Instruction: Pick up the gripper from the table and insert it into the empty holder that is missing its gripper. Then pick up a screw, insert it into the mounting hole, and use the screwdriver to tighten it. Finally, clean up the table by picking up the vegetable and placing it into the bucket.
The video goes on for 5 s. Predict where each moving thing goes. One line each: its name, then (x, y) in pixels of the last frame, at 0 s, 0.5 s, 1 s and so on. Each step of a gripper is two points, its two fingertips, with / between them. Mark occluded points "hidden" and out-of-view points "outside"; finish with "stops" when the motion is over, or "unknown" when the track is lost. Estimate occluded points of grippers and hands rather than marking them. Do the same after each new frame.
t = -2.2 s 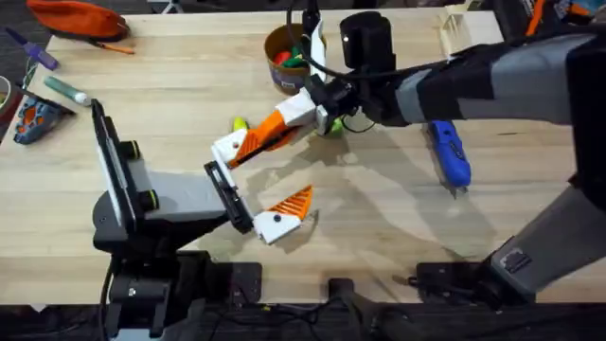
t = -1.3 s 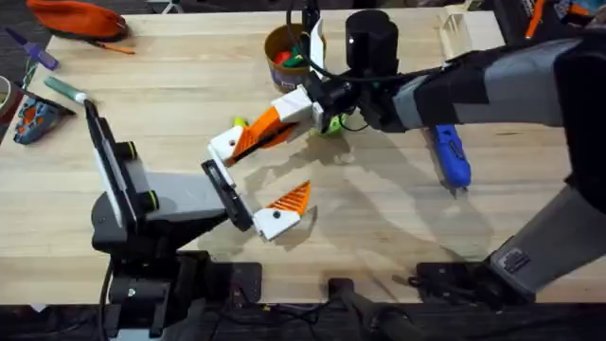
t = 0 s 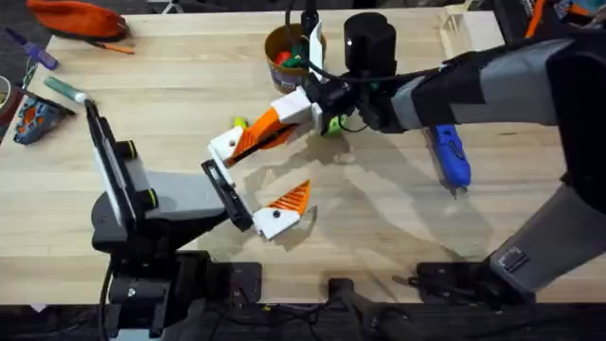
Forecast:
right gripper: (249, 138)/(259, 148) (242, 133)/(264, 152) (247, 124)/(272, 147) (272, 118)/(302, 129) (302, 113)/(337, 109) (332, 107)/(372, 88) (335, 113)/(368, 94) (332, 121)/(355, 106) (332, 124)/(347, 114) (334, 122)/(343, 116) (336, 121)/(341, 117)

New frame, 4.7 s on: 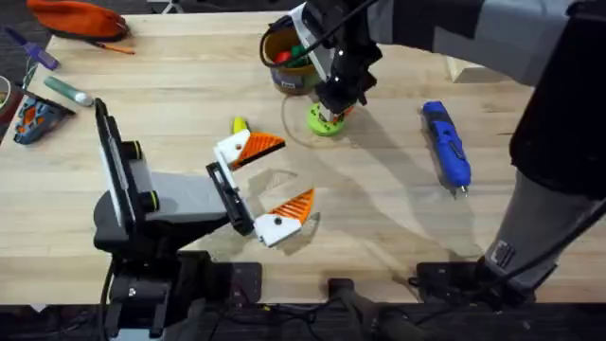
right gripper: (335, 121)/(342, 117) (336, 120)/(341, 117) (336, 120)/(341, 117) (333, 106)/(338, 103) (330, 91)/(335, 88) (321, 86)/(326, 83) (287, 116)/(292, 113) (262, 137)/(266, 135) (248, 145)/(253, 143) (239, 148)/(244, 146) (237, 149)/(241, 147)

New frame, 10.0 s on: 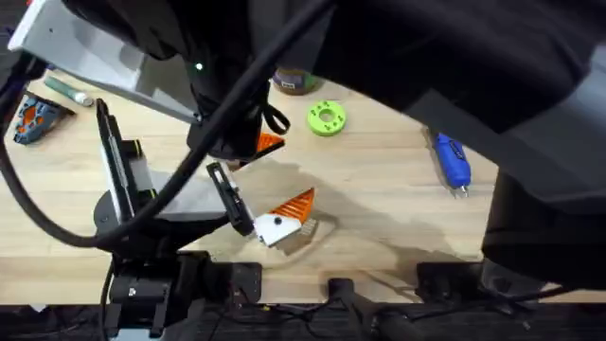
orange and white gripper finger: (248, 148) (248, 148) (248, 149) (249, 149) (249, 149) (249, 149) (249, 149) (249, 149) (252, 153) (258, 163) (263, 170)
small black screw: hidden hidden hidden hidden (239, 148) (239, 148) (239, 148) (239, 148) (241, 152) (247, 163) (252, 172)
left gripper: (285, 142)/(313, 188) (285, 141)/(313, 188) (285, 142)/(314, 188) (286, 143)/(314, 189) (286, 143)/(314, 189) (286, 143)/(314, 189) (286, 143)/(314, 189) (286, 143)/(314, 189) (288, 147)/(312, 185) (294, 156)/(305, 175) (298, 164)/(300, 167)
right gripper: (237, 149)/(241, 146) (236, 156)/(243, 138) (235, 162)/(243, 132) (245, 139)/(254, 111) (272, 105)/(280, 81) (305, 109)/(314, 86) (348, 118)/(359, 97) (391, 127)/(404, 108) (417, 133)/(431, 115) stops

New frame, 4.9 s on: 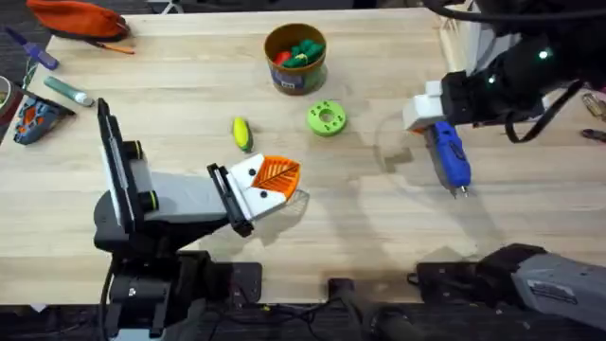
blue electric screwdriver: (448, 146) (448, 146) (448, 146) (448, 146) (448, 146) (448, 146) (448, 146) (447, 146) (446, 146) (451, 141) (470, 83)
right gripper: (417, 133)/(431, 115) (417, 133)/(446, 119) (417, 133)/(461, 124) (416, 134)/(472, 129) (413, 138)/(469, 132) (411, 141)/(466, 135) (413, 143)/(460, 137) (426, 144)/(456, 138) (431, 144)/(457, 139) (435, 135)/(461, 132) (448, 78)/(471, 72)

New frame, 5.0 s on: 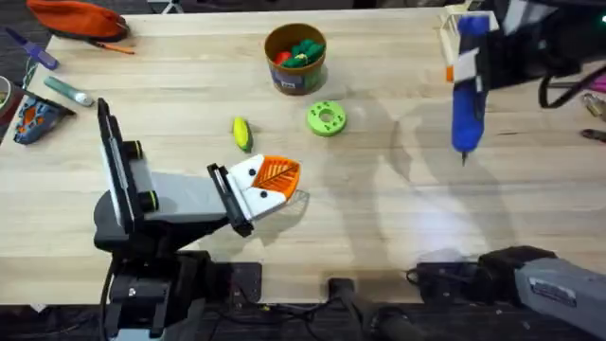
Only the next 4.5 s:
blue electric screwdriver: (470, 83) (437, 27) (392, 15) (342, 12) (303, 36) (278, 61) (246, 67) (224, 69) (220, 76) (217, 81)
right gripper: (448, 78)/(471, 72) (423, 4)/(445, 0) (376, 1)/(395, 0) (328, 0)/(338, 0) (287, 27)/(285, 5) (259, 65)/(255, 19) (226, 82)/(229, 34) (203, 85)/(207, 39) (206, 102)/(207, 53) (209, 113)/(207, 64)

